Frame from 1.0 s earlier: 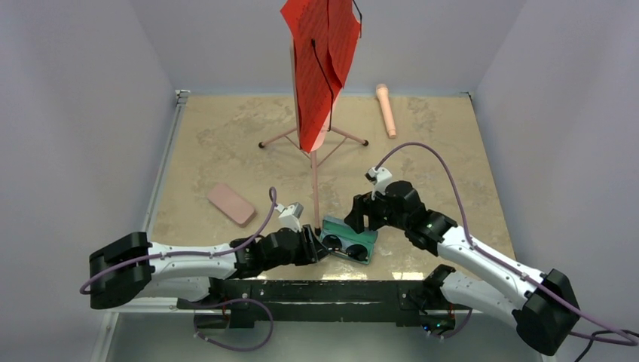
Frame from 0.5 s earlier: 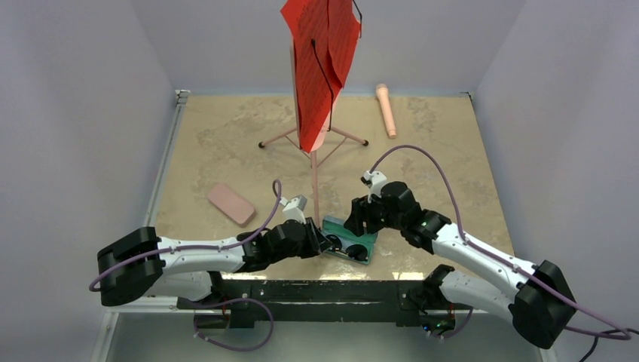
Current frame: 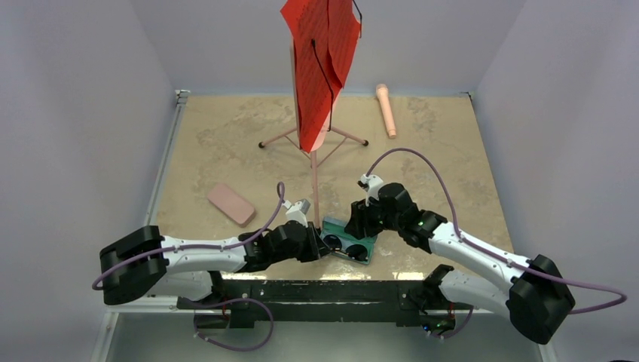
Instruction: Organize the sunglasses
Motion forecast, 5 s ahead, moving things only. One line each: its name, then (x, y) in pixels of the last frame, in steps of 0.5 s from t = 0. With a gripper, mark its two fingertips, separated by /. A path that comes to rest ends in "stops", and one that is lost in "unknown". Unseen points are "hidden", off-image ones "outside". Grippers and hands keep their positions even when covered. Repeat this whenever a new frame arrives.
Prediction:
teal-lined glasses case: (348, 240) (348, 240) (348, 242) (347, 244) (346, 246) (346, 248) (342, 249) (340, 250) (337, 252) stops
robot's left gripper: (330, 250)/(331, 250) (330, 256)/(332, 255) (342, 250)/(343, 250) (340, 257)/(342, 256) (336, 258)/(339, 258) (331, 268)/(332, 268) (332, 265)/(333, 265) (331, 266)/(331, 266) (328, 267)/(328, 267) (326, 265)/(326, 265) (318, 256)/(323, 254)
robot's right gripper: (345, 229)/(356, 224) (345, 230)/(355, 224) (345, 233)/(354, 227) (345, 237)/(352, 232) (345, 238)/(352, 233) (344, 239)/(351, 234) (338, 244)/(344, 239) (331, 247)/(340, 240) (327, 252)/(336, 245) (323, 273)/(336, 260) (331, 275)/(354, 258)

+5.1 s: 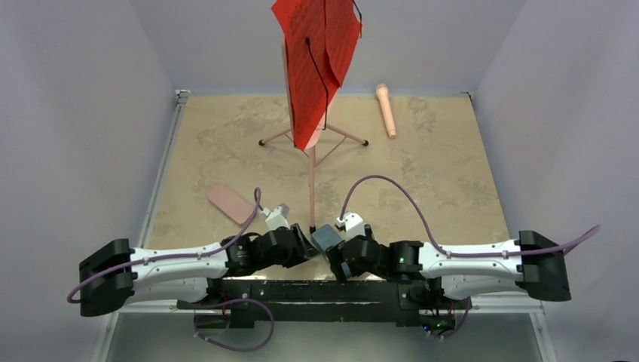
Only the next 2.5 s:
robot's left gripper: (309, 255)/(318, 251) (284, 257)/(307, 247) (282, 258)/(306, 249) (293, 247)/(316, 236) (314, 242)/(320, 239) (307, 246)/(329, 237)
robot's right gripper: (332, 268)/(355, 252) (329, 266)/(350, 249) (332, 261)/(347, 248) (324, 258)/(344, 241) (334, 254)/(344, 248) (332, 253)/(357, 243)

